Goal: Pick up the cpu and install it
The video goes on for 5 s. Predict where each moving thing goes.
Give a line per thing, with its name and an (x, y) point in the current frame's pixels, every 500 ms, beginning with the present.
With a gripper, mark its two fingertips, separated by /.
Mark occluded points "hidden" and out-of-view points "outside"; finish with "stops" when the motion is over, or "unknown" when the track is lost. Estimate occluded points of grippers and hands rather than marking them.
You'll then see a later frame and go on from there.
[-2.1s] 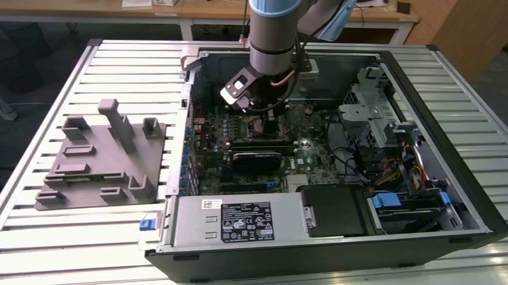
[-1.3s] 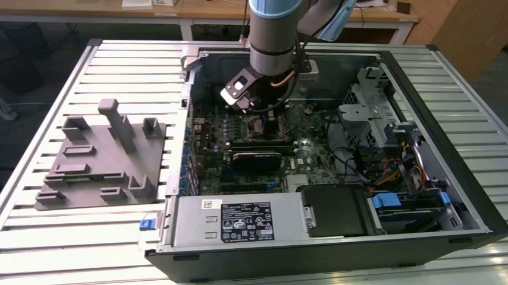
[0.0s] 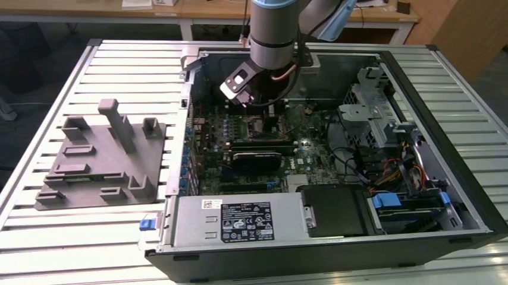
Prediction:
gripper: (266, 135)/(265, 122) (266, 131)/(265, 124) (266, 127)/(266, 126) (266, 125)/(266, 125) (266, 123)/(266, 123) (266, 121)/(266, 121) (267, 119)/(267, 119) stops

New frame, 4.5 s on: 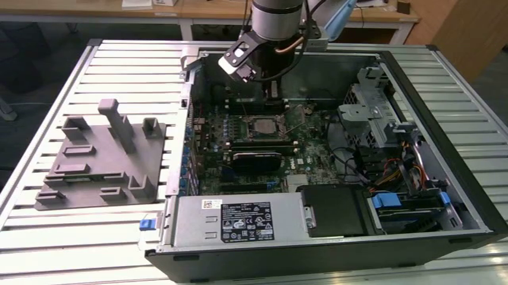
gripper: (267, 114)/(267, 113) (268, 115)/(268, 115) (270, 115)/(270, 115) (275, 115)/(275, 115) (275, 113)/(275, 113) (277, 113)/(277, 113) (282, 113)/(282, 112) (285, 112)/(285, 112) (288, 111)/(288, 111) (292, 110)/(292, 110) (294, 110)/(294, 110)

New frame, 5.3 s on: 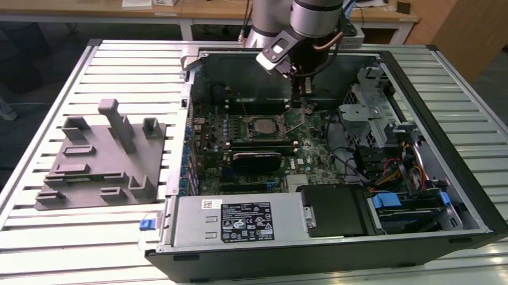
gripper: (294, 110)/(294, 110) (297, 110)/(297, 110) (299, 111)/(299, 111) (301, 111)/(301, 111) (303, 111)/(303, 111) (306, 111)/(306, 111) (308, 111)/(307, 111) stops

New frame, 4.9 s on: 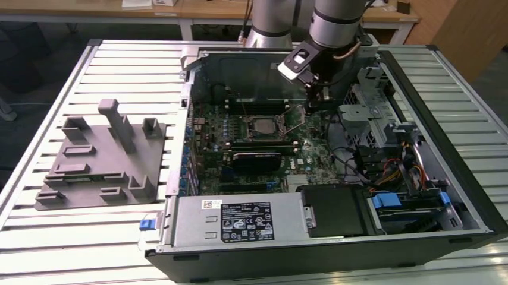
metal CPU socket retention plate: (293, 120) (292, 119) (291, 118) (289, 117) (286, 116) (284, 115) (282, 115) (281, 115) (280, 115) (275, 117) (267, 124)
gripper: (308, 115)/(308, 115) (306, 115)/(306, 115) (304, 115)/(304, 115) (301, 115)/(301, 115) (296, 115)/(296, 115) (293, 115)/(293, 115) (291, 116)/(291, 116) (290, 117)/(290, 117) (288, 118)/(288, 117) (285, 118)/(285, 118) (281, 119)/(281, 119)

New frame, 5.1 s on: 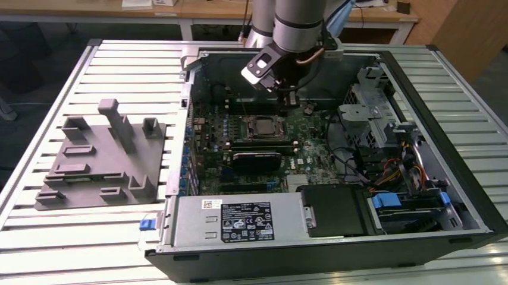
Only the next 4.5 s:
gripper: (281, 119)/(281, 119) (276, 120)/(276, 119) (271, 120)/(271, 120) (267, 121)/(267, 121) (266, 121)/(266, 121) (263, 121)/(263, 121) (261, 123)/(261, 123) (259, 124)/(259, 124) stops

